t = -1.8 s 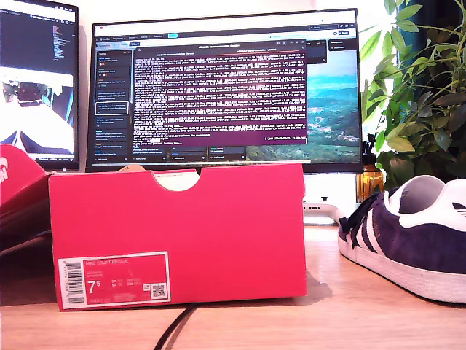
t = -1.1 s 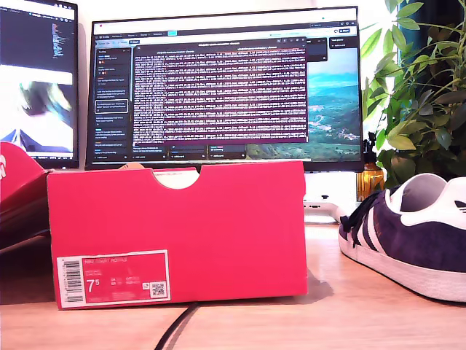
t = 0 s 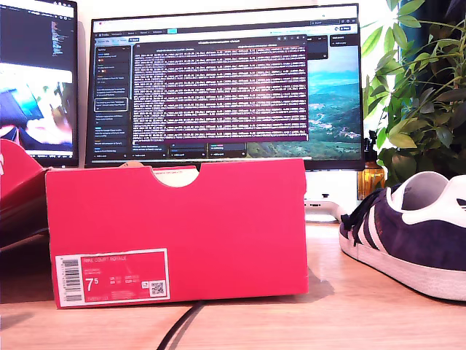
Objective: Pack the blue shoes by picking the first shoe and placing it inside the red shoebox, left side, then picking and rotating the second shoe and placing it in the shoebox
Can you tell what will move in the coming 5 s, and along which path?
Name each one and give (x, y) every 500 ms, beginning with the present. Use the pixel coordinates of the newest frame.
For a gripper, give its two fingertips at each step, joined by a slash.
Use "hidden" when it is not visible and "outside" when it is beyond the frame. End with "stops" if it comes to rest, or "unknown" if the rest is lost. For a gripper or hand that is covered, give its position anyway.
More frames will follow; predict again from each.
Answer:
blue sneaker with white stripes: (417, 236) (417, 236) (417, 236) (417, 236) (417, 236) (417, 236) (417, 236) (381, 172) (345, 108) (284, 146) (222, 184)
left gripper: outside outside (15, 157)/(0, 160) (14, 190)/(0, 194) (16, 225)/(0, 232) (42, 206)/(25, 206) (52, 227)/(44, 230) (51, 229)/(44, 232) stops
right gripper: outside (397, 96)/(401, 99) (405, 92)/(410, 96) (412, 105)/(419, 108) (402, 125)/(411, 128) (400, 153)/(437, 153) (395, 228)/(415, 215) (355, 167)/(375, 153) (315, 106)/(335, 91) (252, 131)/(285, 127) (189, 156)/(235, 162)

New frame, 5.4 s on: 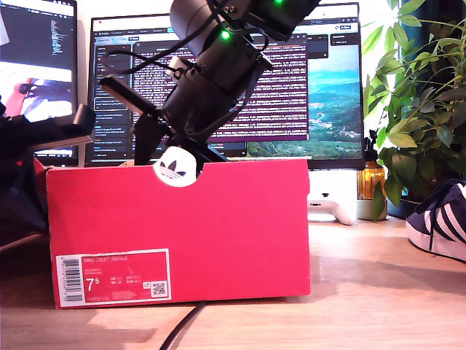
blue sneaker with white stripes: (173, 215) (164, 221) (157, 226) stops
blue sneaker with white stripes: (449, 224) (449, 224) (449, 224) (449, 224) (449, 224) (449, 224) (449, 224) (449, 224) (449, 224) (435, 195) (402, 123)
red shoebox: (173, 232) (167, 232) (162, 232) stops
left gripper: (48, 232)/(42, 233) (43, 237)/(36, 237) (39, 241)/(32, 241) stops
right gripper: (138, 176)/(195, 191) (167, 121)/(208, 144) (212, 79)/(248, 99) (303, 104)/(339, 107) (365, 80)/(402, 80) (397, 54)/(437, 51) (417, 52)/(453, 49) (430, 51)/(462, 47) outside outside outside

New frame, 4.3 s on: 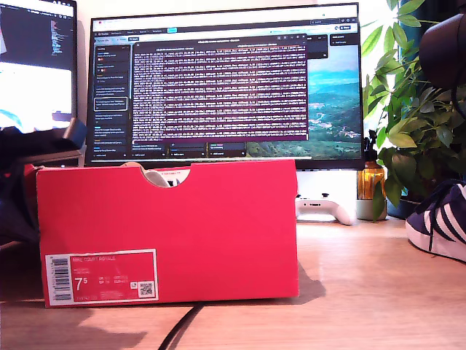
blue sneaker with white stripes: (449, 224) (415, 152) (381, 80) (344, 31) (292, 74) (240, 117) (236, 159) hidden hidden hidden hidden
right gripper: outside outside outside outside outside (253, 84)/(265, 87) (246, 123)/(257, 125) (240, 150)/(248, 151) (237, 155)/(241, 155) (238, 128)/(243, 128) (240, 101)/(244, 101)

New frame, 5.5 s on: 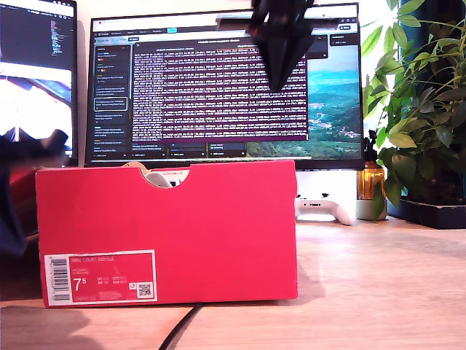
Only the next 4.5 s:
left gripper: (23, 252)/(1, 252) (15, 191)/(0, 193) outside outside (8, 98)/(0, 99) outside outside outside outside outside
right gripper: (273, 93)/(277, 93) (299, 84)/(304, 84) (343, 35)/(347, 35) (386, 45)/(391, 45) (420, 53)/(427, 53) outside outside outside outside outside

